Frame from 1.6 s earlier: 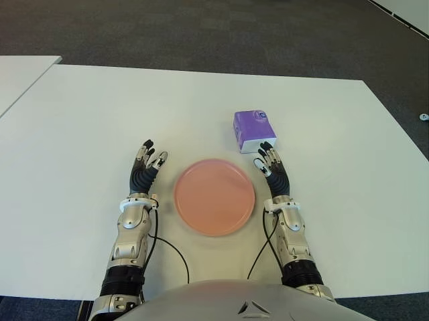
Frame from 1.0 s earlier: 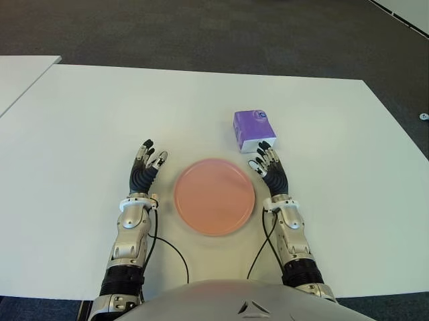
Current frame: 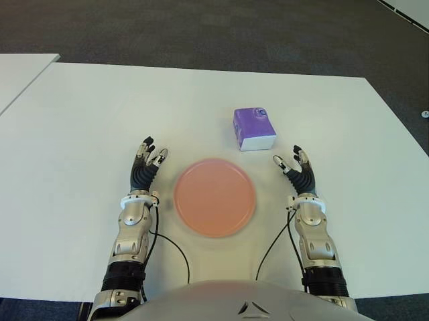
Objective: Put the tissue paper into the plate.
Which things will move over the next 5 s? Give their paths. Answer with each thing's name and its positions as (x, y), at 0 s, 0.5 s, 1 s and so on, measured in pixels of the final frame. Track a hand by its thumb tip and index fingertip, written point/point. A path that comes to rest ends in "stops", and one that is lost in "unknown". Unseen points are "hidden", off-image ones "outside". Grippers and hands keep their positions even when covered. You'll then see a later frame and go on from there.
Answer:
purple tissue pack: (254, 129) (254, 129) (254, 129) (254, 129) (254, 129) (255, 128) (258, 128) (263, 128) stops
right robot hand: (275, 156)/(295, 146) (283, 111)/(315, 83) (292, 65)/(335, 21) (279, 80)/(311, 37) (261, 109)/(276, 73) (243, 138)/(241, 109) (246, 149)/(240, 123) (254, 144)/(249, 120) (255, 140)/(251, 119) (254, 136)/(251, 113) (253, 136)/(251, 112)

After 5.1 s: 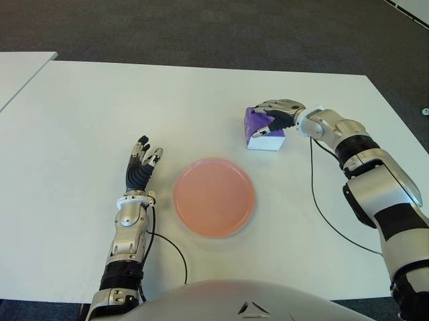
left robot hand: (161, 148)/(145, 136) (161, 149)/(145, 137) (160, 150)/(144, 137) (160, 150)/(143, 138) (159, 151)/(142, 139) (158, 152)/(141, 140) (156, 153)/(139, 140) (154, 153)/(138, 140) (152, 153)/(136, 141) stops
right robot hand: (253, 136)/(251, 112) (252, 137)/(253, 113) (251, 139)/(254, 114) (251, 141)/(254, 116) (253, 145)/(255, 118) (251, 149)/(253, 120) (250, 153)/(252, 122) (250, 155)/(251, 122) (251, 155)/(250, 122) (251, 155)/(249, 124) (249, 150)/(252, 121)

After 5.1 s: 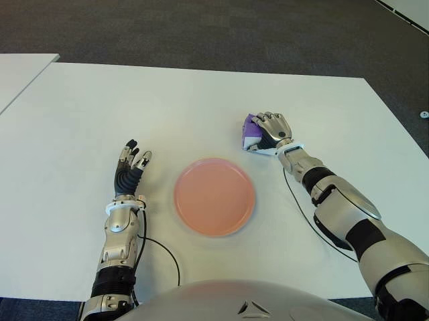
purple tissue pack: (261, 134) (261, 134) (260, 134) (261, 134) (254, 129) (237, 121) (221, 128) (210, 157) (198, 186) (202, 192) (201, 191)
right robot hand: (248, 148)/(252, 120) (247, 147)/(254, 119) (246, 146)/(255, 119) (246, 145)/(255, 117) (240, 141)/(249, 111) (227, 137)/(233, 101) (216, 146)/(218, 106) (210, 178)/(202, 135) (204, 209)/(186, 164) (204, 213)/(189, 172) (202, 211)/(190, 171)

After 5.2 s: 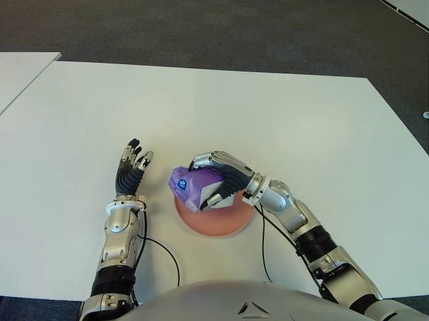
purple tissue pack: (200, 189) (204, 192) (207, 196) (211, 202) (213, 204) (216, 199) (221, 190) (222, 186) stops
right robot hand: (201, 209)/(190, 169) (204, 214)/(186, 171) (208, 218)/(181, 173) (209, 221)/(180, 176) (209, 222)/(180, 179) (213, 206)/(188, 162) (220, 178)/(203, 134) (242, 144)/(233, 100) (267, 123)/(274, 82) (276, 126)/(290, 90) (276, 127)/(290, 93)

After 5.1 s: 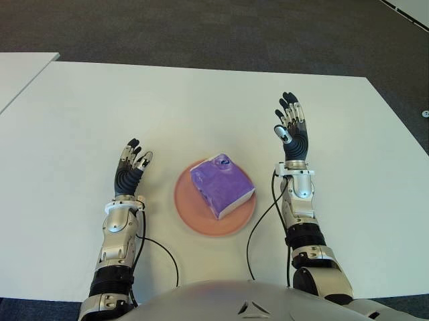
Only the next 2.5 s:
right robot hand: (276, 127)/(290, 93) (249, 148)/(262, 125) (246, 149)/(260, 127) (243, 151)/(259, 129) (246, 152)/(260, 131) (248, 154)/(261, 132)

